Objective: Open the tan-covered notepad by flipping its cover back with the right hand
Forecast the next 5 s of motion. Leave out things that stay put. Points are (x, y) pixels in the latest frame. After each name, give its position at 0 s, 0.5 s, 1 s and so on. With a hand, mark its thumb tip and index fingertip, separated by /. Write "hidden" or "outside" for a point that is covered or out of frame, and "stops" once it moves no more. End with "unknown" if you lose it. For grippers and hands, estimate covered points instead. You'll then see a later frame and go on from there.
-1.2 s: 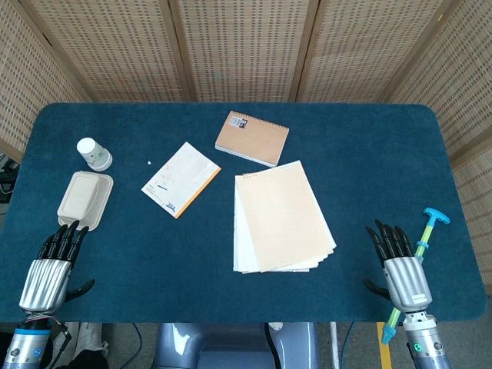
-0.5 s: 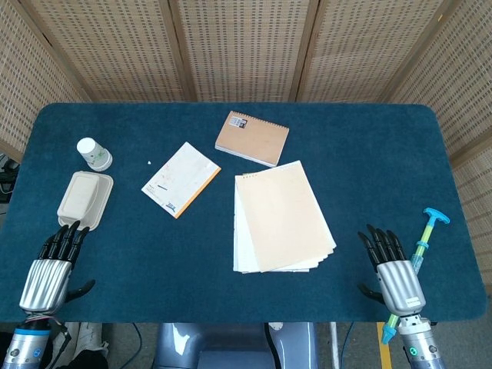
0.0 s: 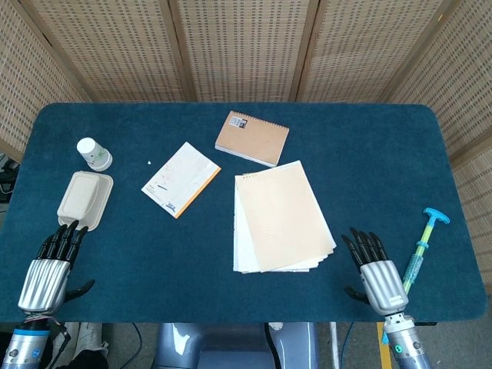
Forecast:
tan-covered notepad: (280, 219) (280, 219) (280, 219) (280, 219) (280, 219) (280, 218) (280, 217) (280, 217) (281, 225) (287, 242) (303, 271)
right robot hand: (345, 288)/(342, 236) (321, 285)/(315, 234) (313, 279)/(305, 230) (306, 274)/(297, 226) (302, 268)/(294, 222) (301, 262)/(294, 221) (298, 254)/(289, 218) (292, 248)/(282, 218) (292, 244)/(283, 225) (299, 249)/(292, 237) (316, 282)/(307, 268)

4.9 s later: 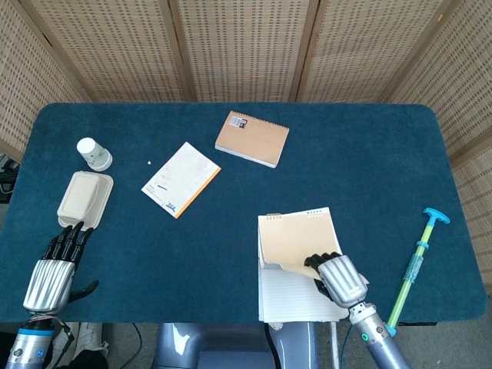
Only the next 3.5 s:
tan-covered notepad: (301, 268) (311, 285) (314, 294) (311, 291) (302, 277) (289, 256) (287, 246) (288, 237)
right robot hand: (314, 278)/(305, 264) (324, 298)/(314, 284) (326, 306)/(315, 291) (322, 282)/(311, 267) (308, 237)/(298, 222) (288, 194)/(279, 179) (283, 170)/(276, 155) (287, 178)/(278, 144)

